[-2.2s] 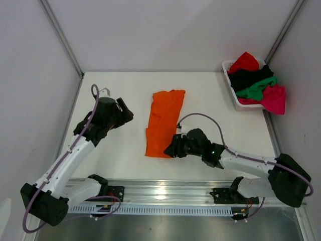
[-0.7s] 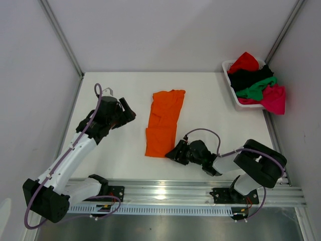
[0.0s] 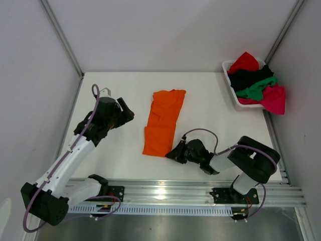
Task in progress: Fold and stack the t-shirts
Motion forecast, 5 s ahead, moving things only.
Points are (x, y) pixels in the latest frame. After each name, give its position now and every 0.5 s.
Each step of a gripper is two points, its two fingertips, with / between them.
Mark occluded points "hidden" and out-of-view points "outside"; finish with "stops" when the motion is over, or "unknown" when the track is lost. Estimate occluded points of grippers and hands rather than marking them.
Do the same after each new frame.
orange t-shirt: (163, 123) (163, 123) (164, 122) (165, 122) (165, 122) (166, 121) (166, 116) (166, 111) (166, 109) stops
robot's left gripper: (120, 119)/(133, 113) (123, 138)/(134, 132) (133, 153)/(141, 146) (144, 152)/(151, 145) (155, 151)/(159, 147) (156, 152)/(156, 152) (154, 139)/(154, 139) (152, 127)/(152, 127) (154, 122)/(154, 122) stops
robot's right gripper: (166, 155)/(167, 155) (166, 155)/(166, 155) (171, 153)/(171, 153) (172, 153)/(172, 153) (173, 152)/(173, 152) (173, 151)/(173, 151) (180, 141)/(180, 141) (186, 133)/(186, 133) (180, 126)/(182, 127) (171, 142)/(174, 146) (171, 141)/(172, 146)

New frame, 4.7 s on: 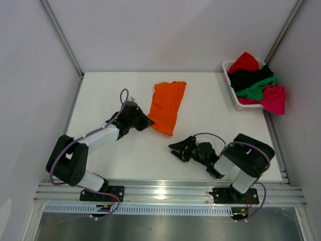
orange t-shirt: (167, 107) (166, 107) (166, 108) (166, 109) (166, 109) (166, 109) (166, 110) (166, 110) (164, 112) (164, 116) (164, 121)
robot's left gripper: (153, 123)/(153, 123) (151, 123)/(151, 123) (151, 124)/(151, 124) (150, 125)/(150, 125) (150, 125)/(150, 125) (149, 126)/(149, 126) (148, 127)/(148, 127) (148, 127)/(148, 127) (144, 131)/(144, 131) (144, 139)/(144, 139) (148, 148)/(148, 148)
robot's right gripper: (169, 145)/(171, 150) (170, 133)/(171, 138) (165, 127)/(166, 133) (160, 136)/(161, 141) (163, 137)/(163, 142) (157, 140)/(158, 146) (159, 137)/(160, 142) (161, 135)/(161, 140) (158, 136)/(158, 137) (162, 141)/(162, 142) (166, 146)/(167, 146)

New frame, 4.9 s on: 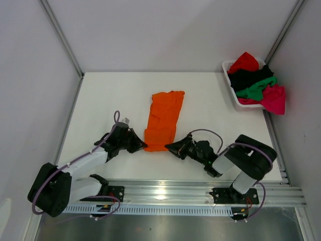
orange t-shirt: (164, 120) (166, 124) (167, 122) (167, 120) (166, 118) (165, 111) (168, 101) (168, 101) (170, 99) (173, 95) (173, 94)
robot's left gripper: (146, 145)/(146, 145) (151, 149)/(151, 149) (152, 142)/(152, 142) (154, 133)/(154, 133) (153, 123)/(153, 123) (156, 104)/(156, 104) (167, 90)/(167, 90) (164, 91)/(164, 91) (171, 85)/(171, 85) (173, 86)/(173, 86) (166, 89)/(166, 89)
robot's right gripper: (165, 145)/(165, 145) (173, 148)/(174, 149) (175, 144)/(176, 144) (177, 135)/(177, 136) (175, 122)/(176, 122) (174, 111)/(174, 111) (175, 105)/(175, 106) (177, 102)/(178, 102) (181, 99)/(181, 99) (184, 97)/(184, 97) (181, 96)/(182, 97)

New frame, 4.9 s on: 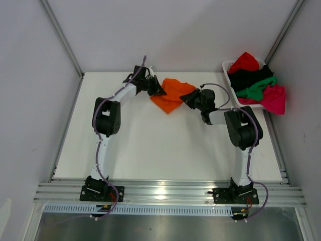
robot's left gripper: (166, 94)/(166, 94) (161, 92)/(171, 87) (159, 96)/(169, 91) (156, 104)/(166, 100) (155, 111)/(166, 106) (153, 107)/(164, 102) (130, 104)/(144, 99) (115, 100)/(129, 93) (115, 102)/(130, 95) (119, 107)/(132, 100) (127, 118)/(140, 112)
robot's right gripper: (182, 97)/(182, 97) (180, 98)/(180, 98) (178, 100)/(179, 101) (177, 99)/(180, 101) (180, 101)/(184, 104) (169, 98)/(171, 100) (156, 98)/(158, 100) (156, 98)/(159, 99) (163, 97)/(167, 99) (163, 97)/(167, 99) (170, 90)/(174, 91)

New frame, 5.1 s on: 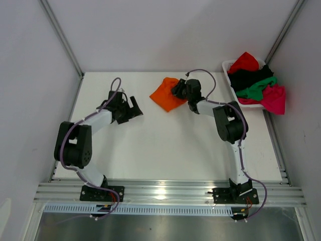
orange t-shirt: (171, 93) (171, 93) (171, 93) (171, 93) (171, 93) (170, 94) (168, 103) (170, 122) (172, 142) stops
robot's left gripper: (129, 120)/(142, 114) (141, 124)/(154, 119) (142, 125)/(156, 121) (138, 112)/(152, 108) (131, 100)/(145, 98) (126, 99)/(140, 98) (123, 100)/(137, 99) (123, 101)/(137, 99) (126, 101)/(140, 99) (133, 109)/(148, 107) (142, 115)/(155, 113)
robot's right gripper: (172, 90)/(176, 91) (175, 86)/(179, 87) (179, 85)/(183, 87) (170, 83)/(174, 84) (165, 94)/(169, 95) (165, 97)/(168, 98) (163, 104)/(167, 105) (164, 135)/(169, 136) (172, 147)/(176, 148) (169, 141)/(173, 141) (172, 129)/(177, 130)

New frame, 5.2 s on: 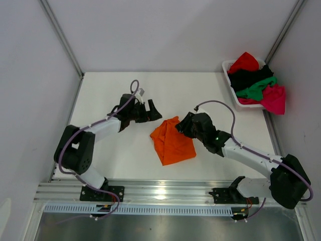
orange t-shirt: (172, 142) (172, 142) (172, 142) (172, 142) (171, 140) (168, 137) (163, 135) stops
robot's left gripper: (149, 118)/(161, 116) (160, 122)/(171, 121) (169, 123)/(173, 123) (171, 124)/(171, 124) (171, 124)/(171, 124) (165, 116)/(165, 116) (161, 116)/(161, 116) (159, 119)/(159, 119) (136, 120)/(149, 118) (134, 119)/(147, 117) (145, 113)/(158, 111)
robot's right gripper: (176, 126)/(181, 128) (178, 127)/(183, 130) (177, 129)/(183, 131) (178, 130)/(183, 132) (178, 132)/(183, 134) (178, 133)/(183, 136) (177, 134)/(182, 136) (178, 137)/(183, 139) (180, 140)/(185, 142) stops

